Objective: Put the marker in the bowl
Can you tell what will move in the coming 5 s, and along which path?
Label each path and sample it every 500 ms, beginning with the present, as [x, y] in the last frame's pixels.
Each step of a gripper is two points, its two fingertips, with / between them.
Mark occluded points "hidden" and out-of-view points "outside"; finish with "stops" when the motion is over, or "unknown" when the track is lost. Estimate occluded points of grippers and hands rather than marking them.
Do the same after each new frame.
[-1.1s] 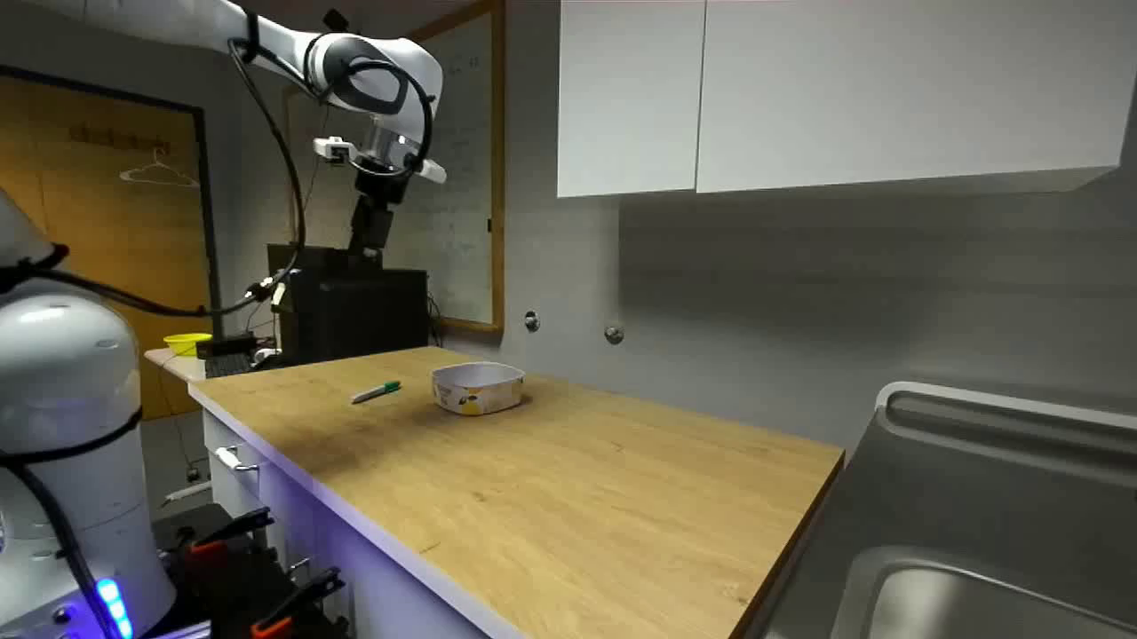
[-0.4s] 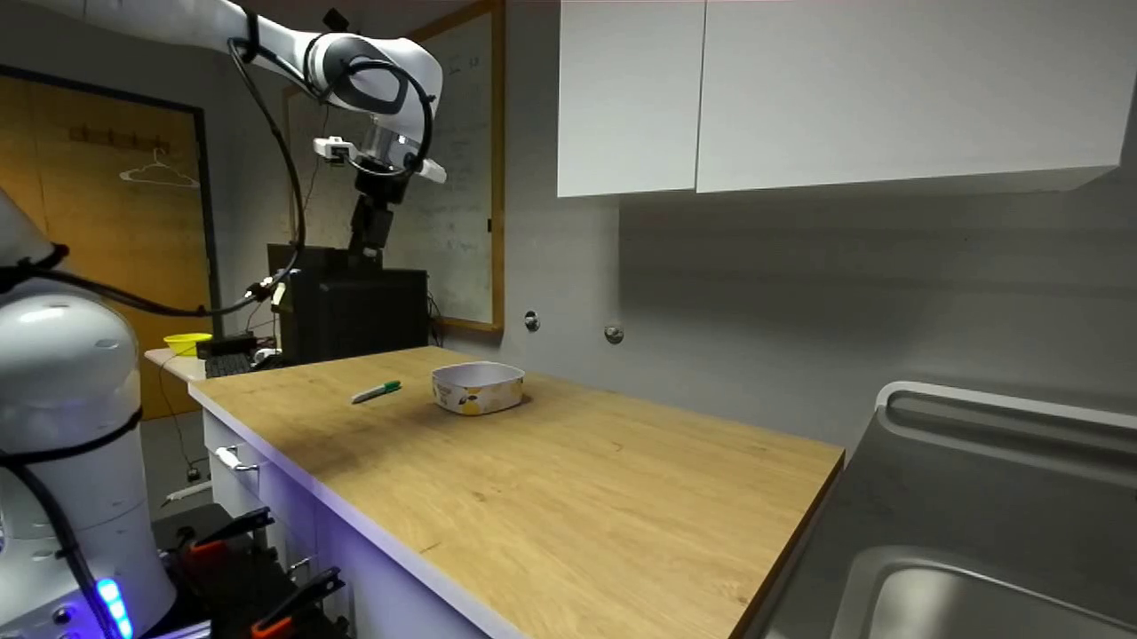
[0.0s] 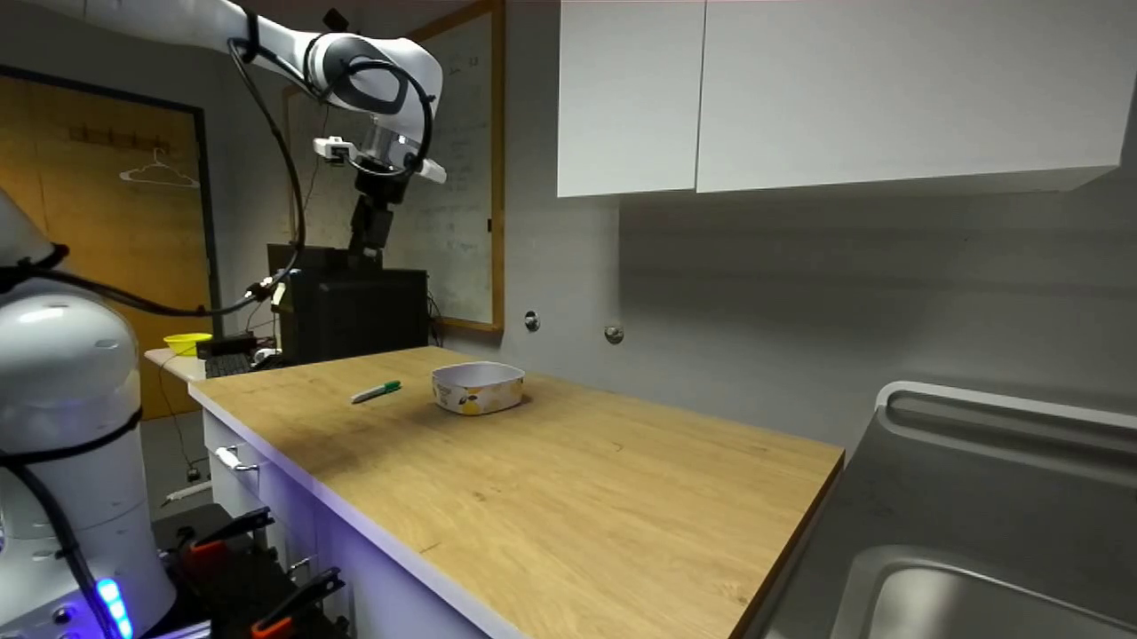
gripper: [364, 267]/[355, 255] [368, 279]/[358, 267] [362, 329]/[349, 323] [353, 364]/[337, 361] [368, 375]/[351, 370] [375, 384]/[358, 379] [383, 380]/[367, 374] [367, 385]/[348, 380] [360, 389]/[338, 385] [368, 398]/[342, 394] [379, 397]/[352, 394]

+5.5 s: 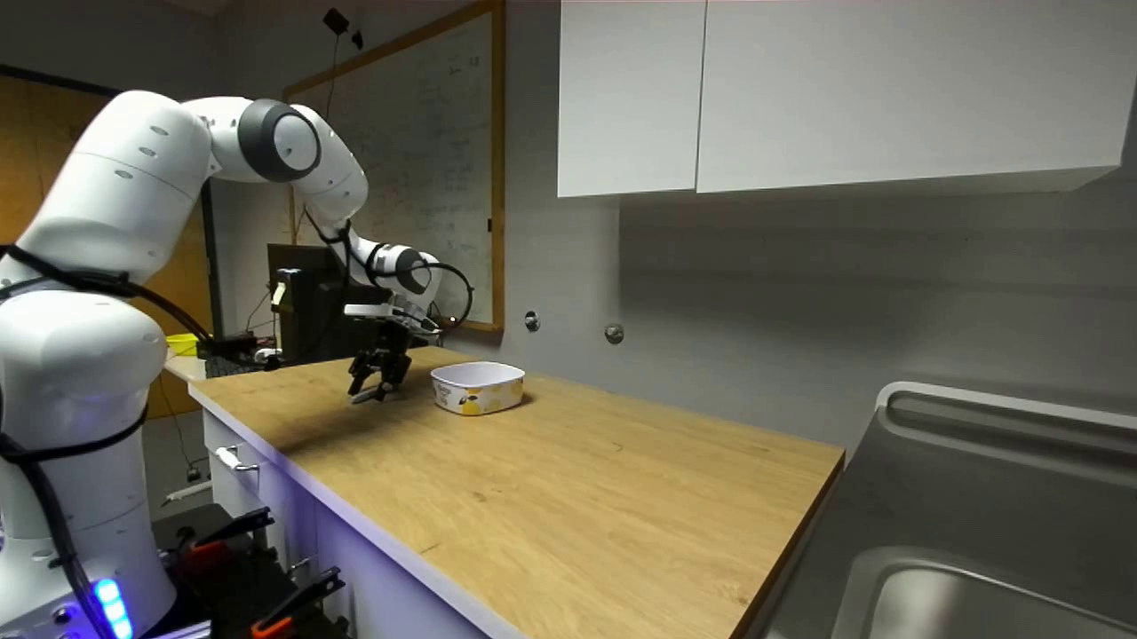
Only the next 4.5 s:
green-capped marker: [375, 392] [375, 392] [376, 389] [374, 372] [383, 333] [415, 316] [446, 321] [462, 339] [469, 359] hidden
gripper: [380, 397]/[355, 394] [372, 397]/[363, 396] [371, 396]/[365, 395] [366, 378]/[361, 377] [375, 336]/[370, 336] [409, 317]/[403, 318] [447, 326]/[441, 327] [458, 345]/[452, 346] [464, 369]/[458, 370] [474, 367]/[454, 368]

